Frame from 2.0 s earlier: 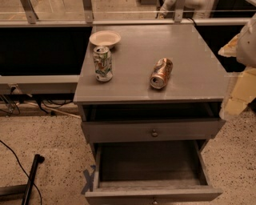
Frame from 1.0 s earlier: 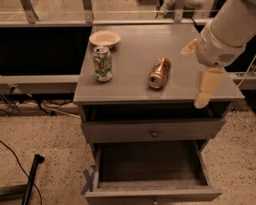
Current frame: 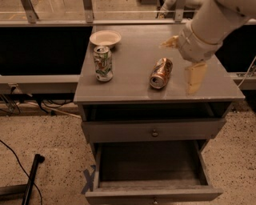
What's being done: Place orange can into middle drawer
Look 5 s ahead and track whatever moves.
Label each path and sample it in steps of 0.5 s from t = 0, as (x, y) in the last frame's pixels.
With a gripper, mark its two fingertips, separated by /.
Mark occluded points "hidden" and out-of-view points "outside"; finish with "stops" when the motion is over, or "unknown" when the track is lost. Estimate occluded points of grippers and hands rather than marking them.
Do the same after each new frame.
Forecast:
orange can: (161, 73) (160, 73) (160, 73) (160, 73) (163, 76) (168, 81) (165, 80) (171, 73) (194, 69) (209, 73) (215, 75)
robot gripper: (160, 46)/(190, 94) (147, 45)/(185, 82) (143, 53)/(185, 78) (145, 66)/(187, 79) (149, 77)/(185, 85) (154, 87)/(180, 93) (148, 83)/(171, 98) (155, 68)/(172, 91) (181, 59)/(192, 87) (197, 65)/(207, 90) (202, 66)/(212, 90)

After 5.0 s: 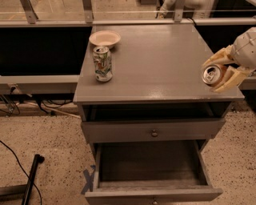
orange can: (215, 75) (222, 82) (231, 92) (229, 104) (227, 116) (224, 130) (216, 146) (209, 154) (202, 154) (193, 156) (187, 159)
robot gripper: (202, 66)/(212, 90) (209, 74)/(218, 97) (218, 86)/(225, 107) (217, 95)/(223, 116) (216, 104)/(221, 125) (214, 116)/(218, 136) (209, 133)/(212, 151) (202, 142)/(204, 159) (195, 142)/(196, 159) (185, 145)/(185, 161) (180, 149)/(180, 164)

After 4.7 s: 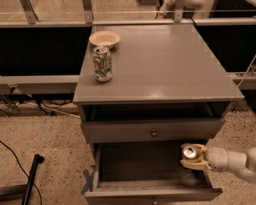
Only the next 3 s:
orange can: (189, 157) (187, 160) (184, 163) (183, 168) (187, 177) stops
robot gripper: (182, 147)/(181, 162) (179, 150)/(179, 165) (177, 153)/(177, 168) (176, 153)/(177, 174) (179, 147)/(182, 184) (188, 150)/(191, 189) (197, 153)/(200, 194)

